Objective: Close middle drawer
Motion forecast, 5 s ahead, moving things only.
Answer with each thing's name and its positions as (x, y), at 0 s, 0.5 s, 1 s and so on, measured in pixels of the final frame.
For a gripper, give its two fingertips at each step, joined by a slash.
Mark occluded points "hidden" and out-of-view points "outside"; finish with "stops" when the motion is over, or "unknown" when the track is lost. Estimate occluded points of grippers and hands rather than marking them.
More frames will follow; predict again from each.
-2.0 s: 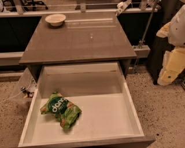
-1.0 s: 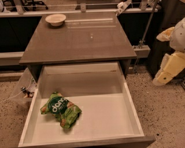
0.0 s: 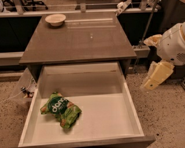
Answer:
robot gripper: (144, 42)/(142, 89) (134, 49)/(135, 95) (129, 54)/(132, 99) (125, 58)/(132, 101) (122, 62)/(131, 103) (118, 64)/(132, 104) (116, 65)/(134, 103) (115, 65)/(133, 102) (112, 64)/(128, 101) (109, 66)/(121, 104) (102, 69)/(112, 109)

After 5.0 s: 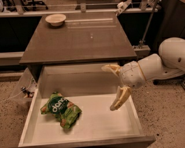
robot gripper: (102, 69)/(112, 109) (95, 73)/(107, 113) (90, 78)/(103, 116) (87, 83)/(101, 120) (86, 85)/(98, 124) (85, 86)/(95, 127) (84, 85)/(94, 126) (85, 84)/(93, 125) (81, 86)/(89, 125) (75, 89)/(85, 128) (70, 93)/(80, 132)

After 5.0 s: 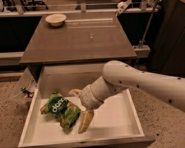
robot gripper: (70, 93)/(80, 132) (69, 94)/(79, 133) (64, 97)/(75, 135) (59, 100)/(69, 138) (56, 101)/(66, 140) (59, 99)/(66, 137) (64, 96)/(68, 134) (66, 95)/(68, 133) (64, 96)/(66, 133) (62, 96)/(64, 132) (60, 96)/(62, 131)

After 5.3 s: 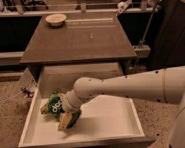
green chip bag: (61, 110) (61, 111) (61, 112) (61, 113) (62, 112) (65, 107) (69, 100) (73, 93) (77, 86) (74, 69) (68, 56)
robot gripper: (59, 96)/(60, 130) (57, 98)/(58, 127) (55, 100)/(56, 125) (54, 104)/(55, 121) (54, 106)/(55, 117) (58, 100)/(58, 109) (61, 93)/(62, 101) (64, 85)/(66, 93) (68, 77)/(69, 85) (64, 60)/(65, 69) (58, 47)/(59, 55)

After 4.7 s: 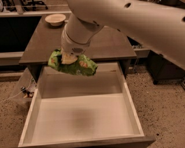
green chip bag: (73, 64) (66, 52) (61, 50) (59, 53) (60, 57) (61, 57) (63, 58) (70, 58) (73, 58) (74, 57) (79, 47)
robot gripper: (63, 55)/(64, 63) (56, 43)/(57, 51) (52, 41)/(53, 49) (51, 45)/(51, 52) (53, 51)/(53, 58) (55, 52)/(54, 59) (56, 52)/(56, 60) (63, 51)/(63, 58) (66, 50)/(66, 57) (68, 49)/(67, 56) (73, 39)/(72, 45)

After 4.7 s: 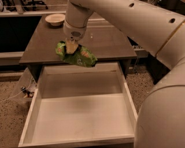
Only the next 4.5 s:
green chip bag: (76, 55) (81, 43) (81, 39) (81, 39) (81, 36) (80, 37) (79, 39) (79, 40) (78, 42) (78, 43)
robot gripper: (70, 47)/(69, 53) (75, 35)/(74, 41) (75, 32)/(75, 38) (75, 31)/(74, 37) (75, 29)/(75, 34) (74, 30)/(74, 36) (73, 32)/(73, 38) (73, 34)/(72, 39) (72, 32)/(73, 42) (71, 29)/(73, 44)

